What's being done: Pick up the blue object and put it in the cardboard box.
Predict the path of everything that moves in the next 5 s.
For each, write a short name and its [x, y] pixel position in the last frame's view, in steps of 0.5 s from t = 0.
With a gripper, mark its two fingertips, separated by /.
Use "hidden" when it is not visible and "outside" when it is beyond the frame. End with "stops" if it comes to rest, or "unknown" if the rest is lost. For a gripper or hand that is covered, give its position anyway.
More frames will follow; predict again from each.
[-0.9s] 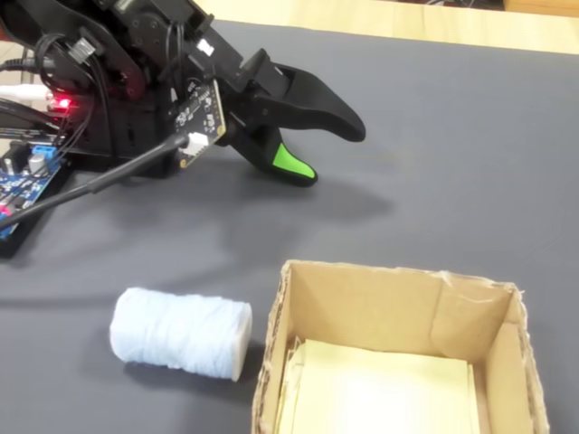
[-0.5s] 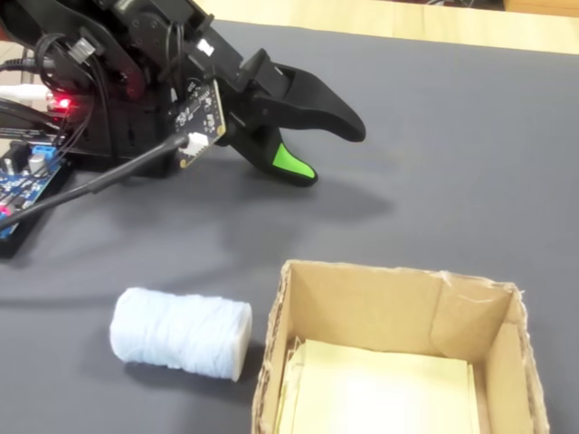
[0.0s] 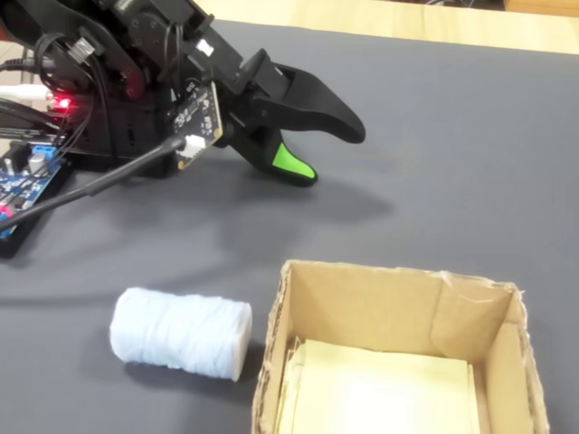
light blue thread spool: [181, 333] [181, 333] [181, 333] [181, 333] [181, 333] [181, 333] [181, 333] [183, 341] [181, 349] [181, 319] [216, 261]
black robot gripper: [361, 138]/[314, 180] [361, 140]/[314, 180] [361, 147]/[322, 184] [351, 166]/[324, 192] [305, 209]/[289, 215] [239, 263]/[234, 247] [195, 338]/[196, 291] [190, 378]/[191, 317] [189, 387]/[190, 329] [192, 346]/[195, 307] [234, 273]/[231, 260]

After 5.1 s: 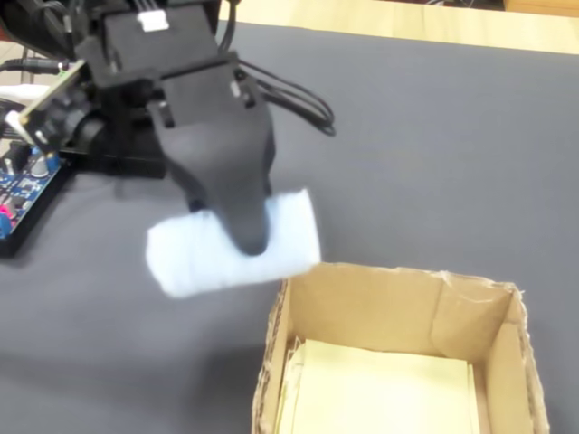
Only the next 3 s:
light blue thread spool: [233, 244] [331, 199] [362, 279] [388, 364] stops
black robot gripper: [253, 253]/[247, 245] [360, 199]/[329, 212] [378, 237]/[354, 259] [422, 134]/[389, 193] [398, 126]/[361, 183] [377, 127]/[334, 179] [365, 137]/[319, 182]

